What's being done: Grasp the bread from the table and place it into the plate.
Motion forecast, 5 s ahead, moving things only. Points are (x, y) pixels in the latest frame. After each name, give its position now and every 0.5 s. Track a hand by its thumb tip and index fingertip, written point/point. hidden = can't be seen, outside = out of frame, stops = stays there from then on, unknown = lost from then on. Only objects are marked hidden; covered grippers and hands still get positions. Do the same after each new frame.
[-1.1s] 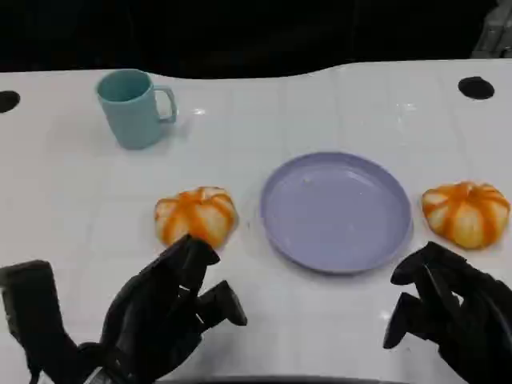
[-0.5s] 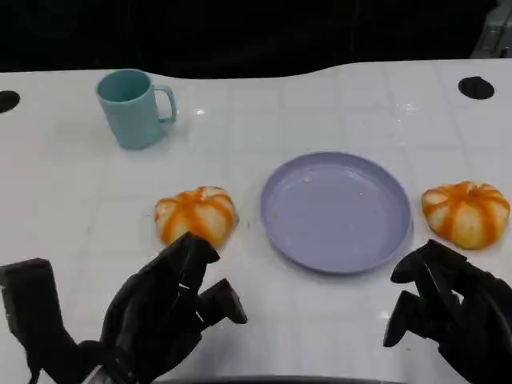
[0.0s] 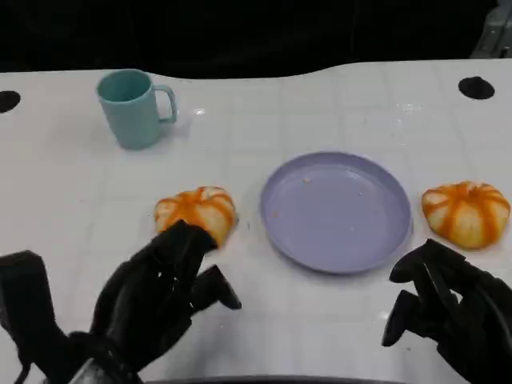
orange-striped bread bun: (196, 220) (196, 220) (196, 220) (196, 220) (196, 220) (196, 220) (196, 220) (207, 196) (221, 167) (264, 142) (320, 155)
left robot hand: (238, 306)/(214, 244) (230, 278)/(212, 219) (214, 266)/(215, 200) (194, 264)/(222, 184) (192, 256)/(220, 187) (195, 247)/(215, 196) (197, 242)/(213, 200) (207, 219)/(223, 177) (219, 191)/(235, 148) (259, 169)/(276, 125) (312, 180)/(335, 135)

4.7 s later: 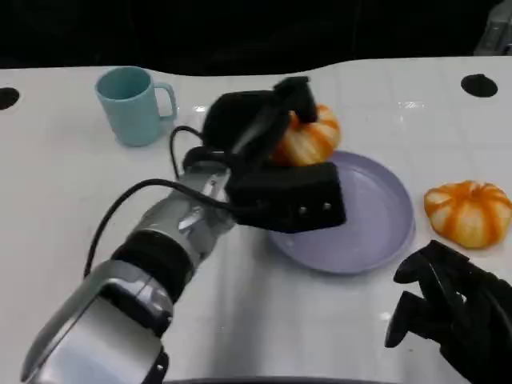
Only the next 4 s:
orange-striped bread bun: (299, 136) (333, 168) (340, 199) (342, 234) stops
left robot hand: (292, 163)/(310, 119) (326, 191)/(352, 146) (333, 216)/(362, 177) (346, 202)/(367, 167) (363, 172)/(372, 132) (329, 176)/(325, 143) (292, 225)/(282, 165) (257, 290)/(236, 226) (245, 314)/(218, 253)

